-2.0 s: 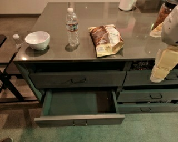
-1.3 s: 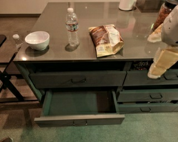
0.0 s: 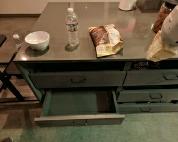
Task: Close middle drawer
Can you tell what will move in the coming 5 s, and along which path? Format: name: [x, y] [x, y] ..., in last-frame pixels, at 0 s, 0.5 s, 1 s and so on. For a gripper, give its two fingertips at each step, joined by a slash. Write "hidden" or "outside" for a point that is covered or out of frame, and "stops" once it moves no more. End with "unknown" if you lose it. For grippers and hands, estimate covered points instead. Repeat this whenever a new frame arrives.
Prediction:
robot gripper: [148, 54]/[149, 58] [145, 60]/[146, 64] [138, 80]/[139, 83] [130, 96]/[131, 99] [130, 98]/[131, 101] [124, 110]/[124, 113] [118, 120]/[118, 123] [116, 122]/[117, 125] [113, 128]/[113, 131] [109, 129]/[109, 132] [107, 127]/[107, 130]

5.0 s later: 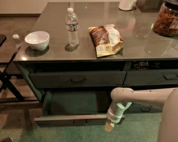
dark gray drawer with metal handle: [80, 107] [80, 107] [80, 107] [80, 107] [80, 107] [80, 103] [80, 98] stops
robot gripper: [107, 127]/[107, 130] [105, 124]/[105, 127] [105, 124]/[105, 127] [106, 119]/[105, 130] [107, 113]/[104, 133] [107, 110]/[104, 135] [108, 107]/[103, 136] [106, 116]/[105, 132] [105, 124]/[105, 127] [104, 119]/[104, 122] [103, 114]/[103, 117]

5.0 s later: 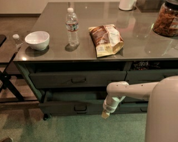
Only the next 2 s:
robot gripper: [103, 114]/[103, 117] [102, 110]/[102, 112] [100, 107]/[101, 110] stops

